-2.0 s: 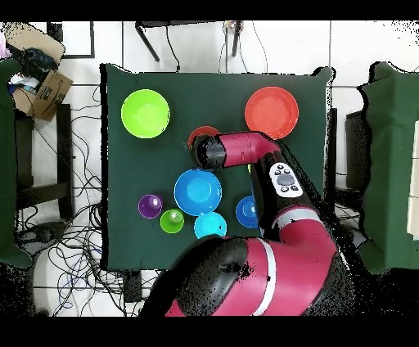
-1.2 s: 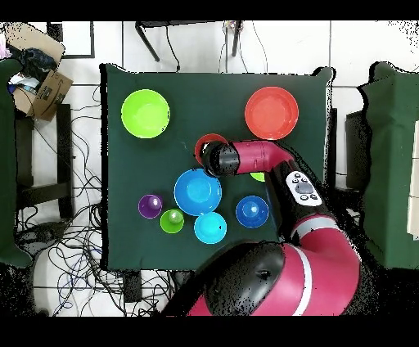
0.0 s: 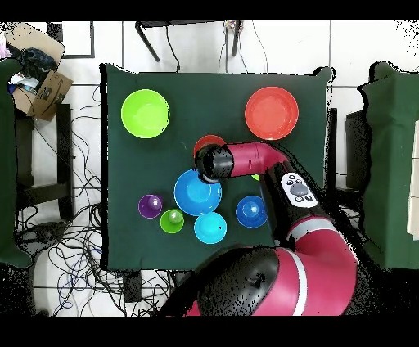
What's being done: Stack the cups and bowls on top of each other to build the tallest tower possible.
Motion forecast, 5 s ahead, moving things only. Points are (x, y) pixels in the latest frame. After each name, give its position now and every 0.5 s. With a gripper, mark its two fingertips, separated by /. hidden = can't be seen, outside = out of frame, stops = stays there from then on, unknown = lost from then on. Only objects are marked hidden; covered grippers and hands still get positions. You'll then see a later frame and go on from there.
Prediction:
small red bowl: (210, 152) (211, 153) (211, 153) (211, 153) (204, 160) (199, 159) (202, 158) hidden hidden (203, 158) (203, 158)
gripper: (204, 159)/(216, 161) (206, 162)/(218, 164) (205, 160)/(218, 162) (203, 163)/(215, 165) (195, 168)/(207, 169) (187, 168)/(198, 169) (180, 167)/(192, 168) (179, 164)/(191, 165) (182, 155)/(194, 155) (184, 147)/(197, 147) (184, 146)/(197, 146)

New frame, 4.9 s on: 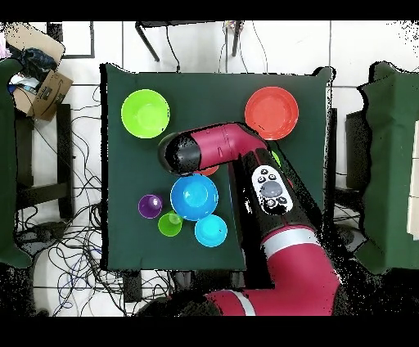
gripper: (184, 146)/(197, 146) (184, 146)/(197, 146) (184, 146)/(197, 147) (183, 146)/(196, 147) (159, 148)/(172, 148) (130, 141)/(144, 143) (132, 130)/(144, 137) (148, 123)/(159, 132) (165, 127)/(175, 136) (181, 125)/(189, 135) (189, 121)/(197, 131)

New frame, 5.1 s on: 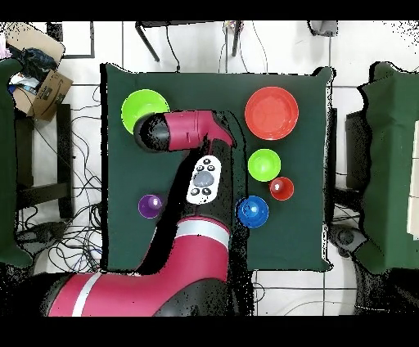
gripper: (189, 121)/(197, 131) (185, 114)/(193, 125) (187, 109)/(195, 120) (196, 104)/(203, 116) (195, 103)/(203, 114) (195, 103)/(203, 114) (194, 104)/(202, 115) (199, 104)/(207, 115) (202, 106)/(211, 117) (201, 107)/(210, 117) (204, 109)/(212, 120)

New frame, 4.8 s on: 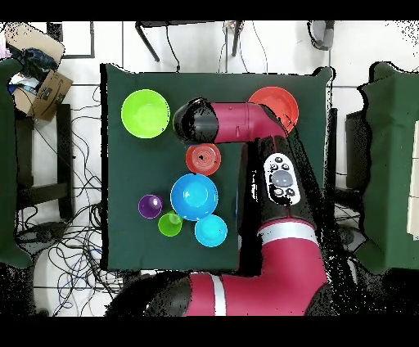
gripper: (202, 107)/(210, 118) (208, 112)/(216, 123) (212, 111)/(221, 121) (205, 111)/(215, 121) (194, 126)/(205, 135) (181, 146)/(192, 155) (145, 170)/(158, 176) (130, 189)/(143, 194) (143, 192)/(156, 197) (153, 193)/(165, 198) (155, 194)/(166, 200)

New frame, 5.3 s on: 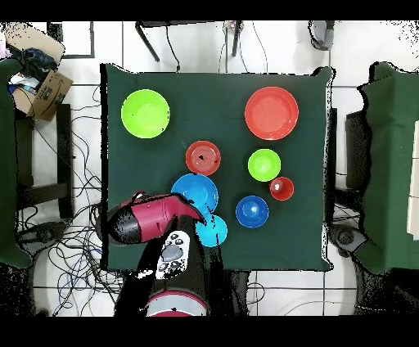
gripper: (155, 195)/(167, 201) (151, 198)/(162, 204) (149, 200)/(160, 206) (148, 201)/(159, 207) (150, 202)/(161, 208) (151, 201)/(162, 207) (152, 203)/(163, 209) (154, 209)/(165, 215) stops

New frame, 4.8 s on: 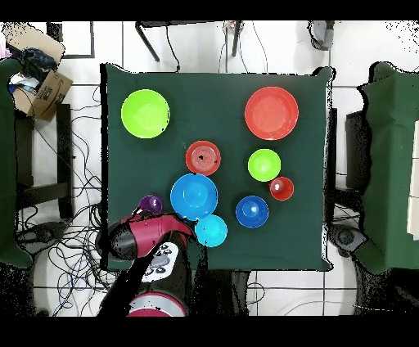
green cup: hidden (179, 231) (182, 240) (181, 245) (177, 246) hidden hidden (160, 247) (161, 247) stops
purple cup: (151, 206) (150, 207) (151, 208) (151, 208) (151, 206) (151, 206) (147, 202) (147, 192) (161, 175) (177, 149) (181, 130)
gripper: (155, 210)/(166, 216) (156, 213)/(166, 219) (156, 215)/(167, 221) (157, 215)/(167, 221) (153, 207)/(163, 213) (152, 204)/(162, 210) (158, 206)/(158, 206) (158, 194)/(158, 194) (173, 179)/(173, 179) (192, 154)/(192, 154) (198, 125)/(198, 125)

